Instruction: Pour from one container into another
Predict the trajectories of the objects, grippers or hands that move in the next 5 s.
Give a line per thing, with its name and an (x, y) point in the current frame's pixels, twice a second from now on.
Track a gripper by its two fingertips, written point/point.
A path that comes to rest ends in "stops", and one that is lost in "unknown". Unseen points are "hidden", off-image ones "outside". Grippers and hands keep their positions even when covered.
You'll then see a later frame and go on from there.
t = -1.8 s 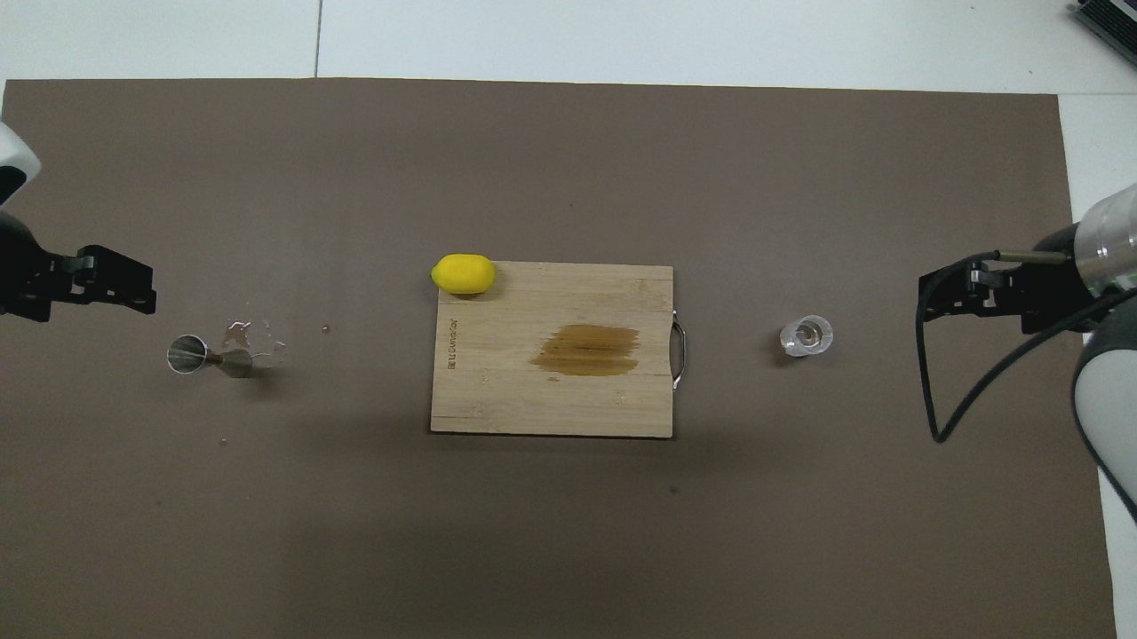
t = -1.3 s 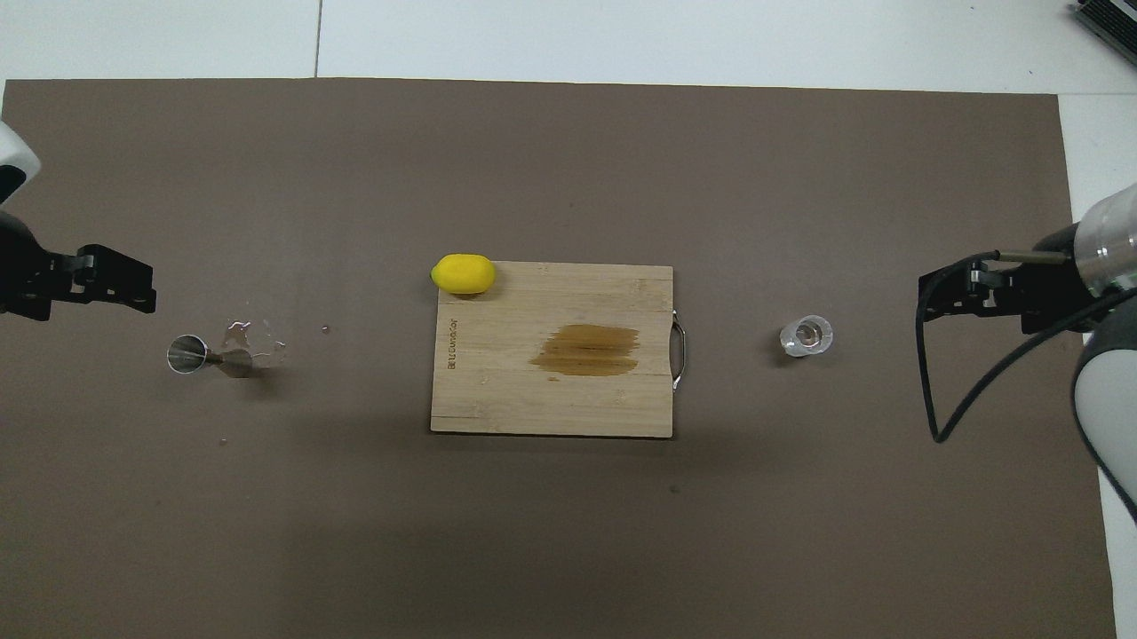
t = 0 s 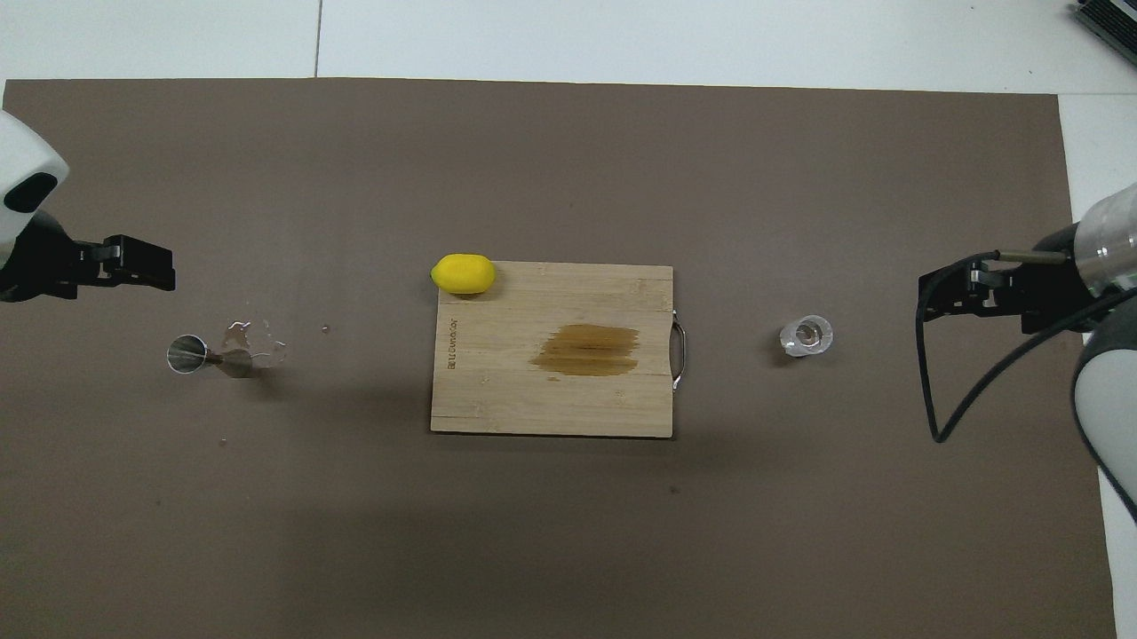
robot's left gripper: (160, 279)/(68, 288) (156, 289)/(66, 300) (148, 334)/(51, 343) (157, 349)/(63, 360) (150, 350)/(82, 351) (139, 344)/(104, 323) (129, 331)/(124, 293) (119, 372)/(136, 317) (174, 385)/(190, 324) (184, 388)/(196, 321) (187, 402)/(190, 333)

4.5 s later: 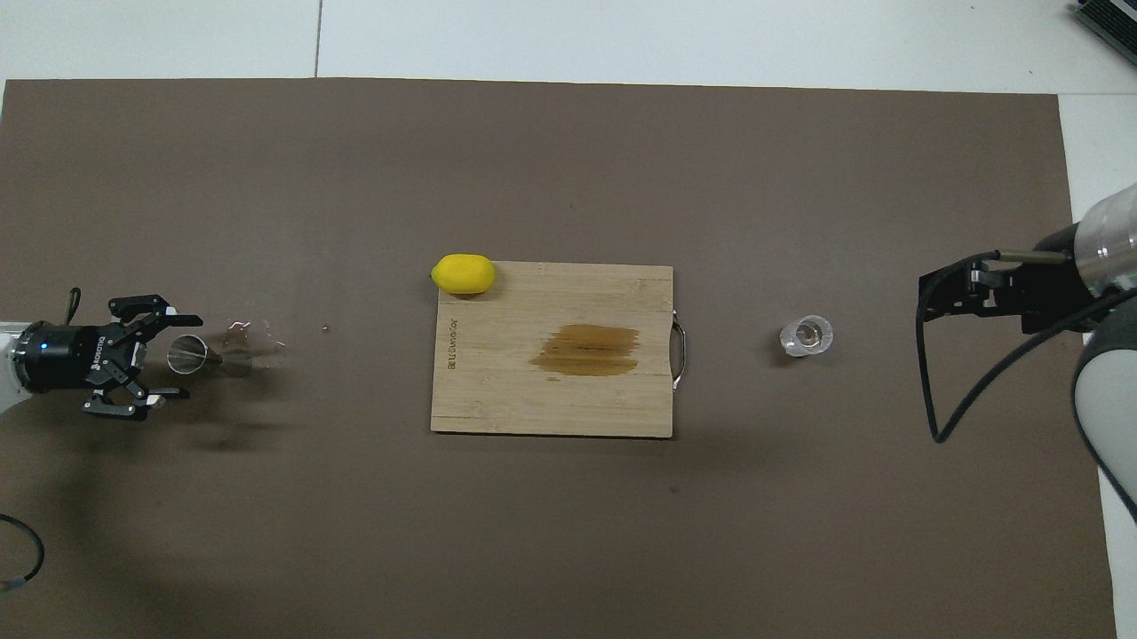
metal jigger: (210, 359) (210, 359) (210, 359) (210, 359) (210, 359) (208, 356) (206, 352) (212, 350) (328, 341) (386, 345) (460, 367)
robot's left gripper: (183, 388)/(196, 321) (187, 403)/(191, 333) (195, 403)/(197, 334) (191, 384)/(186, 316) (192, 379)/(187, 319) (195, 364)/(191, 328) (193, 360)/(189, 324) (212, 350)/(211, 313) (323, 345)/(328, 307) (400, 357)/(406, 320) (453, 372)/(459, 336)

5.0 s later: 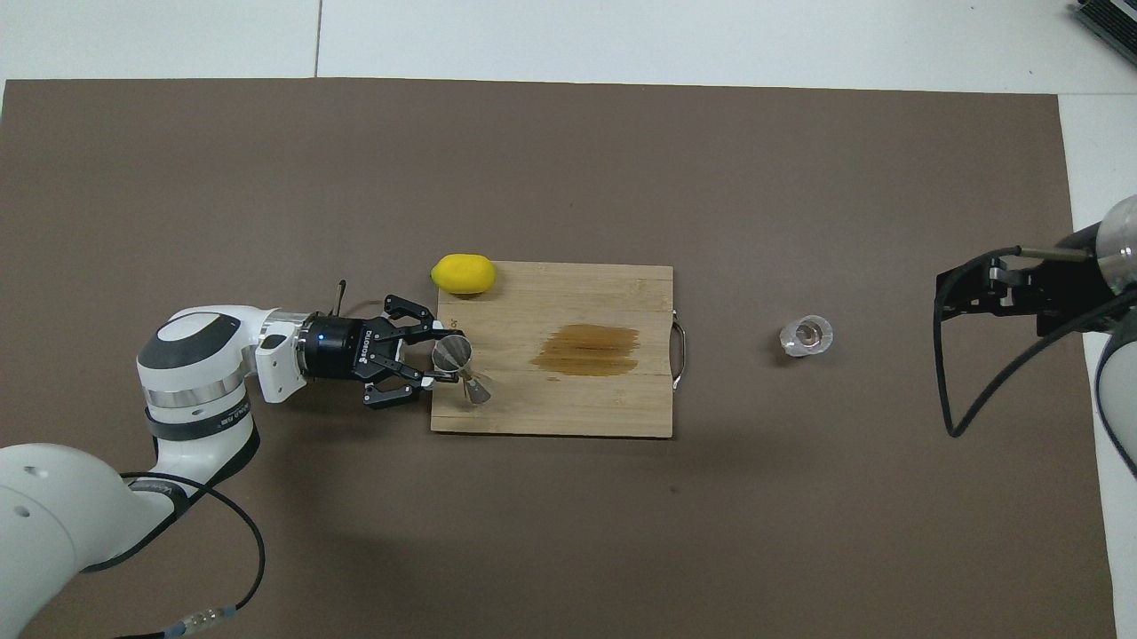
metal jigger: (460, 367) (516, 351) (568, 337) (588, 331) (596, 332) stops
clear shot glass: (807, 335) (807, 335) (807, 335) (807, 335) (807, 335) (807, 335) (807, 335) (807, 338) (796, 330) (738, 307) (690, 293)
robot's left gripper: (452, 372)/(459, 336) (520, 357)/(522, 320) (576, 350)/(572, 313) (596, 345)/(590, 308) (602, 345)/(597, 308) (592, 361)/(582, 294) (524, 341)/(512, 271) (421, 367)/(421, 295) (286, 410)/(304, 339) (172, 434)/(209, 369) (102, 407)/(151, 344)
robot's right gripper: (1038, 324)/(941, 310) (1024, 340)/(946, 285) (943, 344)/(915, 265) (893, 334)/(881, 265) (861, 334)/(852, 271) (837, 353)/(825, 292) (816, 365)/(806, 306) (801, 366)/(792, 318) (793, 349)/(787, 316) (730, 328)/(727, 292) (667, 313)/(668, 277)

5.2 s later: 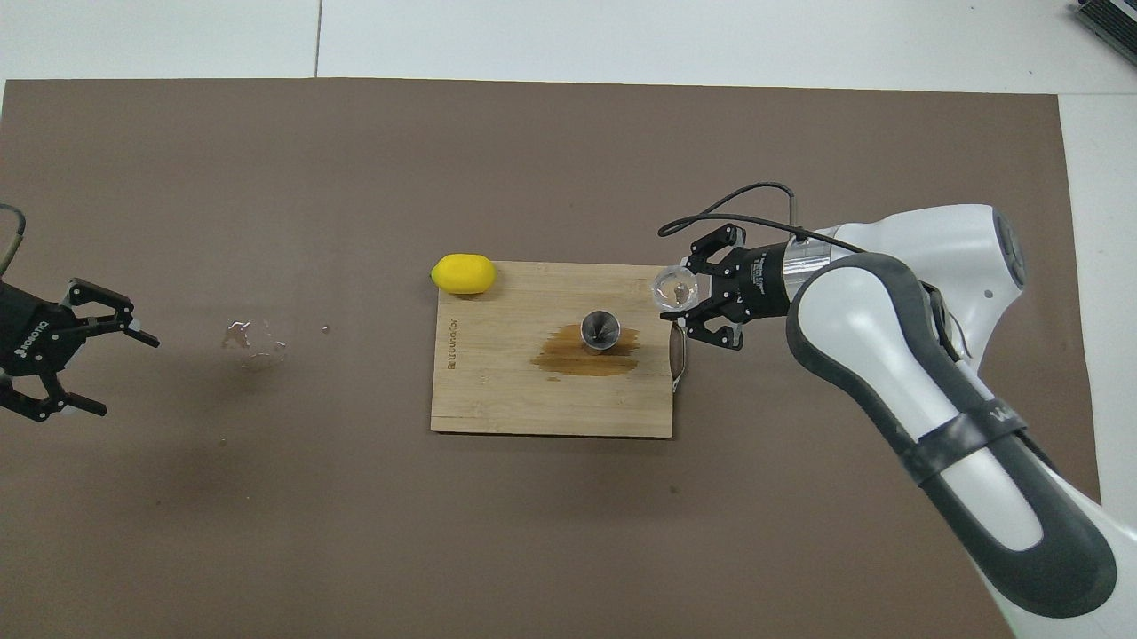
clear shot glass: (675, 289) (641, 307) (637, 312) (631, 315) (625, 318) (619, 320) (618, 319) (629, 312) (671, 308) (741, 308) (787, 316)
robot's left gripper: (86, 391)/(136, 323) (64, 369)/(109, 287) (54, 356)/(67, 260) (51, 358)/(18, 278) (59, 340)/outside (68, 324)/outside (72, 328)/outside (60, 331)/outside (45, 321)/outside (53, 312)/outside (63, 306)/outside
robot's right gripper: (651, 319)/(652, 282) (641, 332)/(637, 295) (647, 327)/(640, 290) (645, 328)/(634, 293) (644, 328)/(631, 293) (645, 328)/(630, 294) (648, 321)/(633, 287) (643, 325)/(632, 289) (667, 323)/(658, 287) (745, 326)/(739, 291) (803, 341)/(797, 308)

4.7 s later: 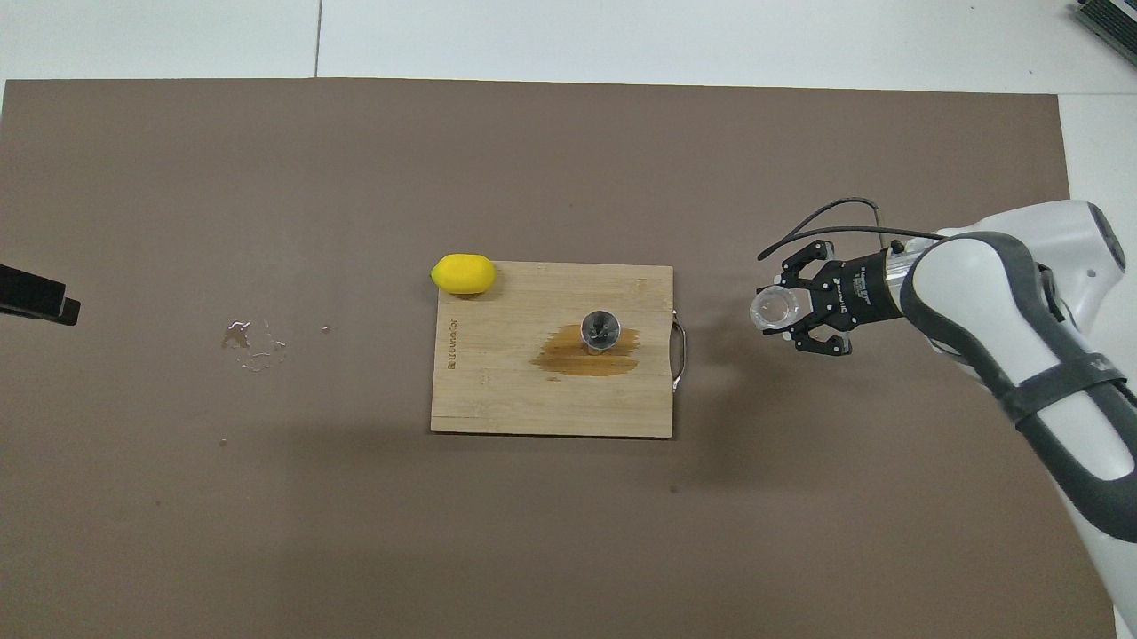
clear shot glass: (775, 309) (798, 322) (815, 332) stops
robot's left gripper: (65, 311)/outside (66, 304)/outside (62, 305)/outside (61, 305)/outside (62, 305)/outside (63, 305)/outside (63, 305)/outside (63, 304)/outside (89, 303)/outside stops
robot's right gripper: (774, 330)/(768, 296) (809, 345)/(803, 313) (818, 359)/(808, 302) (872, 353)/(854, 290) (899, 355)/(849, 305) (914, 331)/(839, 303) (995, 307)/(906, 282) (1031, 313)/(937, 298) (1036, 317)/(940, 305) stops

